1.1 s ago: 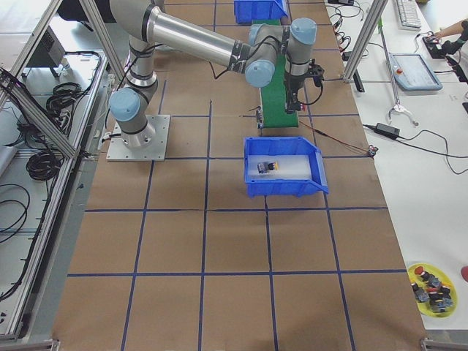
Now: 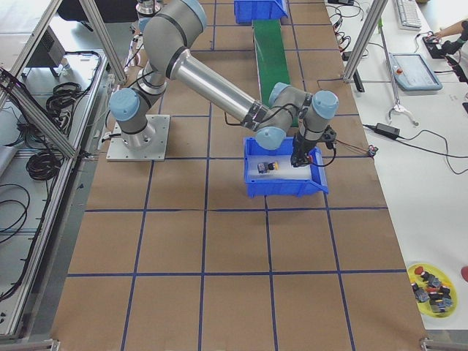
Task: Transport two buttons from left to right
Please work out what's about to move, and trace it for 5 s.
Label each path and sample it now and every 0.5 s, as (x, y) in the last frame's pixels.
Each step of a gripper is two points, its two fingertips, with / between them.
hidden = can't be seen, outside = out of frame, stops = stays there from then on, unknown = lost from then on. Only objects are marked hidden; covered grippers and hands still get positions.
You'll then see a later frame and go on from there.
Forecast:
red-capped push button: (302, 160) (299, 164) (297, 168) stops
robot's right gripper: (294, 159)/(296, 167) (291, 164)/(293, 172) (291, 162)/(294, 175) (298, 148)/(302, 166) (292, 98)/(294, 115) (265, 48)/(265, 62) (249, 44)/(248, 57) (250, 45)/(250, 58) (247, 46)/(247, 60) stops

